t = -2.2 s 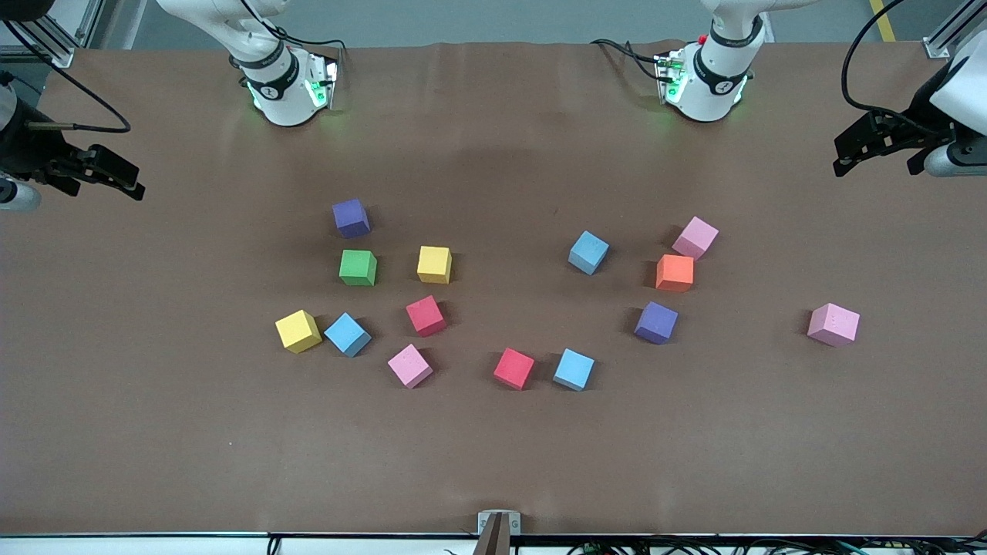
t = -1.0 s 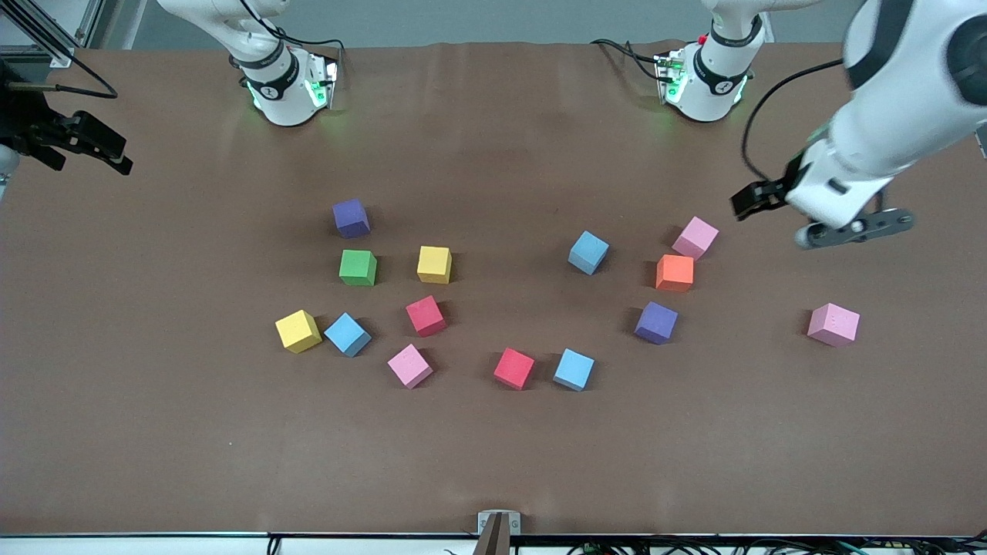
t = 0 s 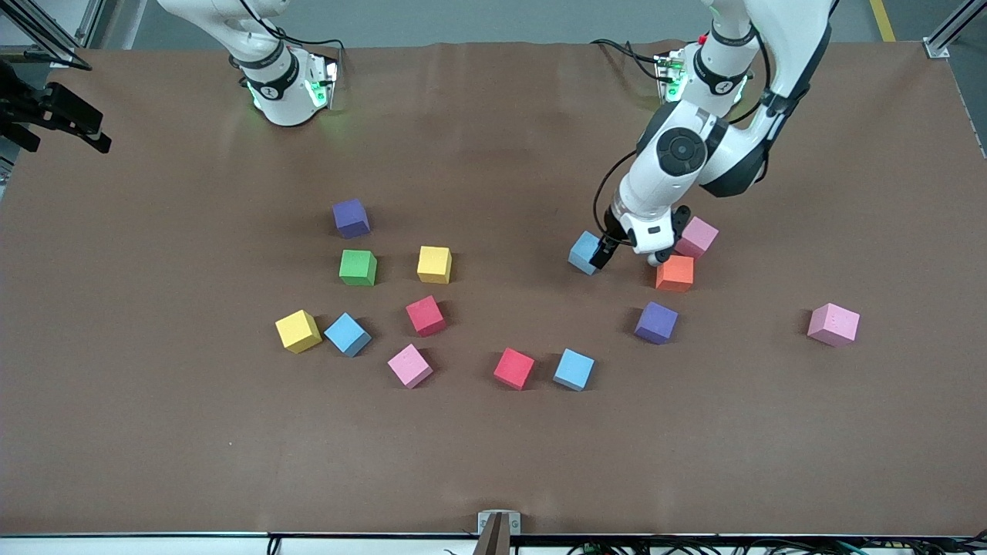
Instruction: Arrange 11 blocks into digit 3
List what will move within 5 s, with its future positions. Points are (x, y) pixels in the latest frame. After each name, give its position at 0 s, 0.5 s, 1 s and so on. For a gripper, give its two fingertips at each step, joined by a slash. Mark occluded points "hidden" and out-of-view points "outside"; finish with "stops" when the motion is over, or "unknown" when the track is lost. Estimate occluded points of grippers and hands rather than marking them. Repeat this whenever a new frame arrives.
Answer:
blue block: (588, 251) (588, 253) (587, 255) (541, 232) (505, 213) (498, 211) stops
robot's left gripper: (594, 262)/(611, 229) (584, 262)/(600, 230) (582, 262)/(594, 244) (528, 239)/(546, 230) (490, 210)/(511, 206) (488, 209)/(509, 207) (475, 218)/(514, 213) (504, 262)/(546, 249) (556, 300)/(600, 286) (601, 317)/(645, 301) (610, 320)/(654, 303)
robot's right gripper: (41, 147)/(107, 148) (43, 145)/(109, 146) (41, 143)/(108, 144) (46, 152)/(112, 152) (88, 228)/(148, 227) (190, 258)/(243, 266) (311, 289)/(358, 299) (380, 285)/(422, 293) (399, 272)/(439, 279) (411, 264)/(450, 272) (414, 264)/(451, 272)

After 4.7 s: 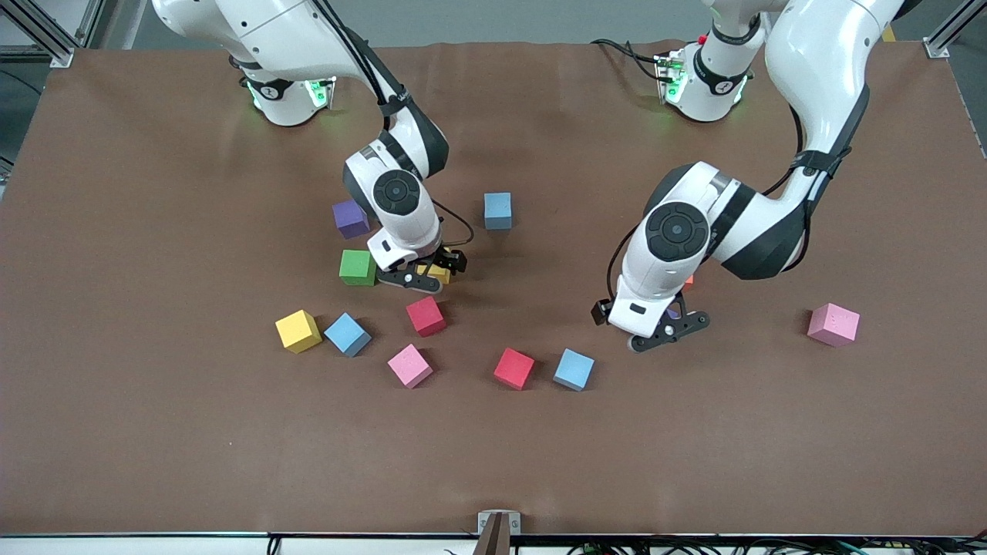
yellow block: (435, 267) (435, 267) (436, 267) (432, 267) (421, 239) (429, 232) (441, 229) (450, 224) (455, 220) (459, 218) (463, 215)
purple block: (655, 322) hidden hidden hidden (655, 322) (655, 322) (653, 320) (628, 304) (595, 272) (566, 246) (550, 230)
robot's left gripper: (608, 320)/(652, 303) (615, 321)/(658, 304) (622, 322)/(664, 304) (628, 321)/(662, 293) (660, 337)/(683, 300) (658, 338)/(676, 303) (651, 333)/(662, 307) (622, 319)/(627, 295) (595, 284)/(596, 259) (565, 258)/(562, 234) (550, 242)/(546, 218)
robot's right gripper: (414, 263)/(453, 271) (416, 264)/(448, 272) (423, 265)/(442, 273) (420, 259)/(433, 275) (409, 227)/(415, 247) (423, 220)/(424, 240) (432, 218)/(432, 237) (442, 214)/(442, 234) (449, 208)/(448, 228) (453, 207)/(453, 226) (457, 205)/(457, 224)

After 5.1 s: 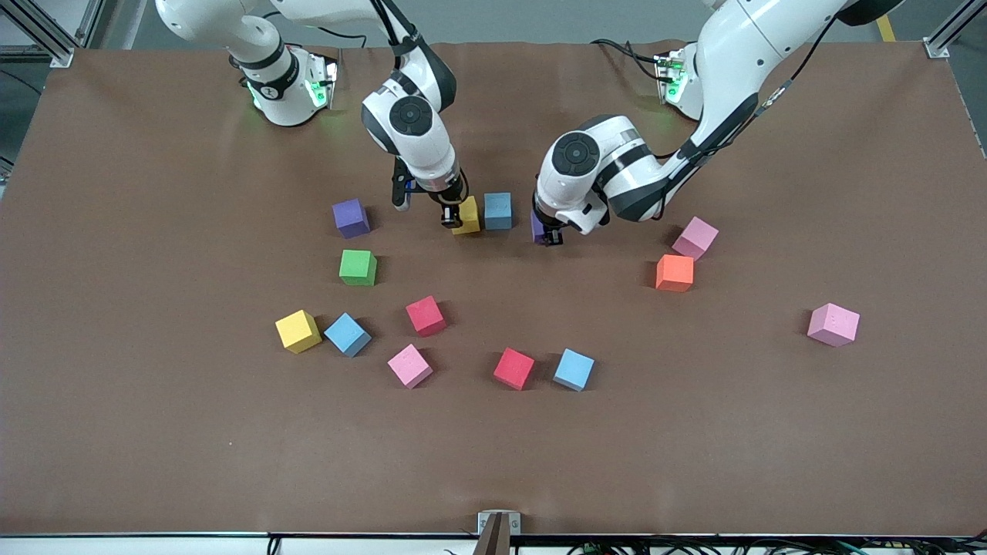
purple block: (546, 227) (537, 222) (534, 219) (530, 214) stops
robot's left gripper: (547, 238)/(543, 215) (537, 235)/(534, 212) (535, 234)/(533, 211) (529, 228)/(528, 205) (527, 225)/(526, 202) (527, 223)/(526, 200) (525, 222)/(524, 200) (524, 222)/(523, 199) (524, 222)/(523, 199) (524, 223)/(523, 198) (527, 234)/(524, 198)

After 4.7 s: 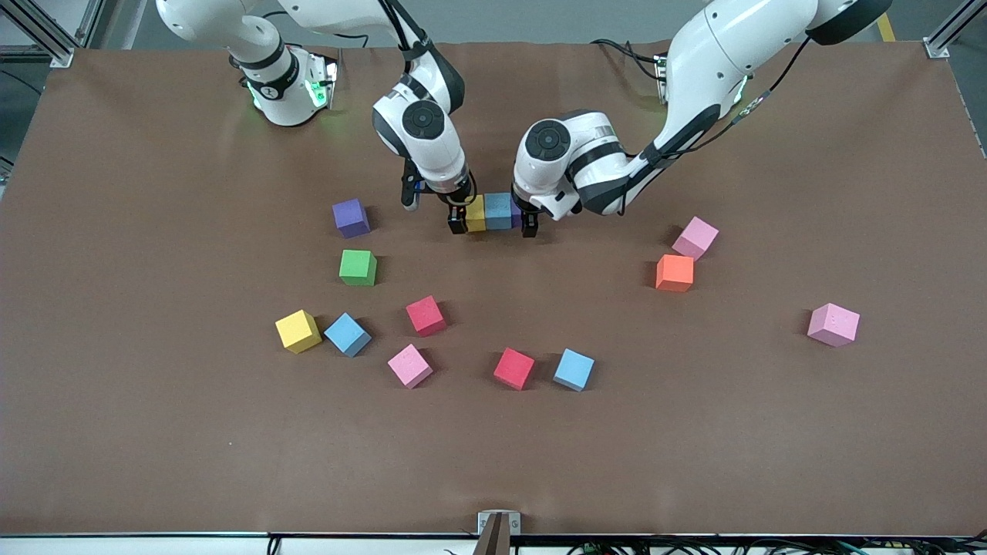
robot's left gripper: (526, 229)/(524, 195) (530, 237)/(527, 201) (527, 232)/(525, 194) (537, 254)/(534, 214) (563, 302)/(570, 260) (582, 341)/(598, 300) (628, 366)/(653, 329) (735, 363)/(776, 334) (822, 309)/(874, 282) (883, 237)/(946, 215) (876, 179)/(942, 159)
robot's right gripper: (464, 197)/(463, 229) (464, 197)/(462, 231) (463, 195)/(462, 230) (462, 192)/(462, 227) (459, 184)/(460, 220) (438, 184)/(443, 222) (424, 215)/(437, 252) (388, 239)/(412, 273) (354, 227)/(380, 258) (326, 204)/(348, 234) (325, 202)/(342, 232)

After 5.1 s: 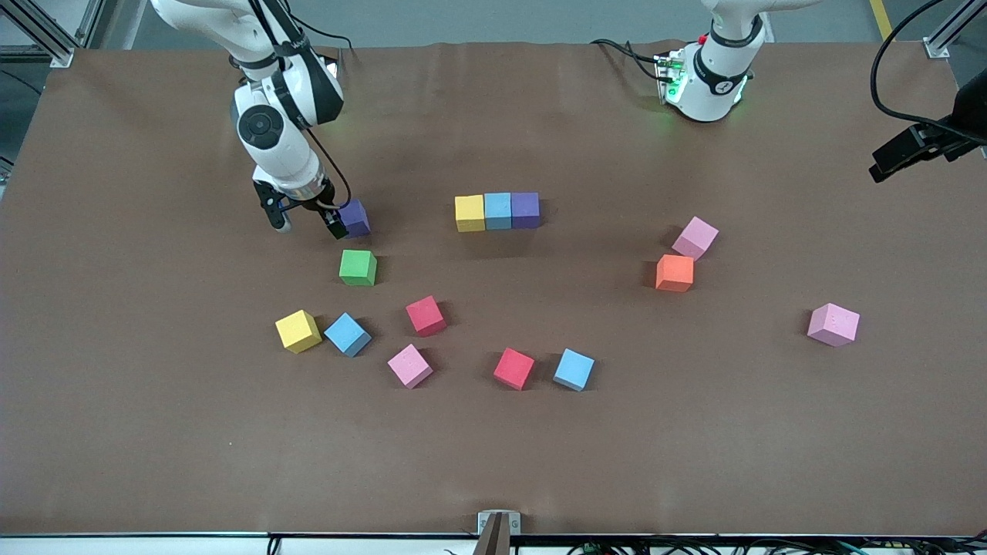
purple block: (352, 217) (353, 219) (358, 215) (377, 218) (414, 223) hidden hidden hidden hidden hidden hidden
robot's left gripper: (874, 178)/(940, 158) (839, 172)/(903, 159) (831, 172)/(897, 166) (828, 181)/(892, 174) (829, 189)/(894, 182) (830, 191)/(894, 184) (844, 192)/(908, 184) stops
robot's right gripper: (326, 203)/(342, 233) (335, 204)/(348, 235) (343, 209)/(353, 229) (364, 209)/(380, 226) (397, 218)/(422, 223) (440, 237)/(466, 236) (449, 249)/(474, 245) (457, 245)/(481, 241) stops

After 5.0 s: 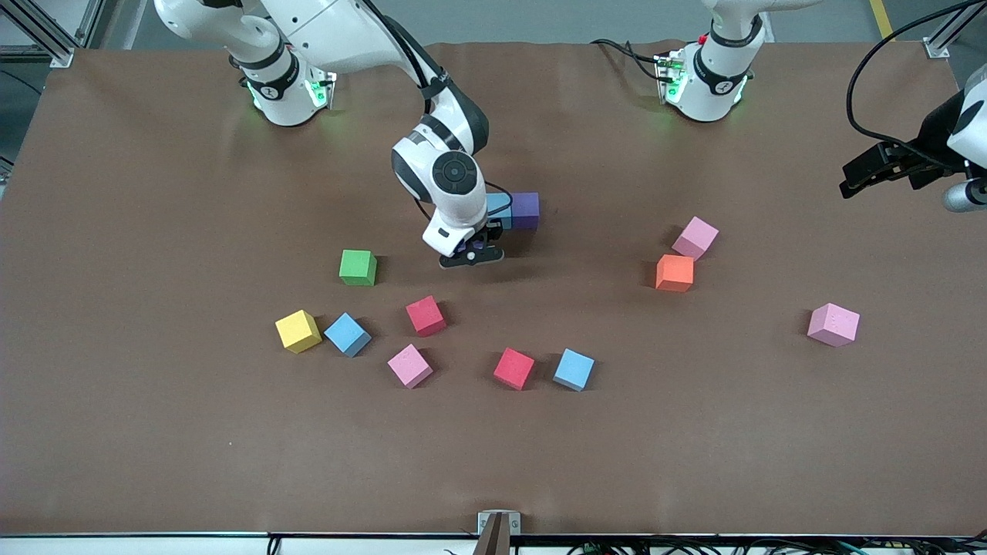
robot's right gripper: (459, 247)/(483, 243) (455, 250)/(479, 247) (456, 250)/(480, 246) (458, 247)/(483, 244) (456, 249)/(481, 246) (455, 249)/(482, 245) (449, 250)/(488, 246) (445, 254)/(486, 252) (384, 277)/(426, 284) (324, 302)/(368, 308) (261, 336)/(305, 322)

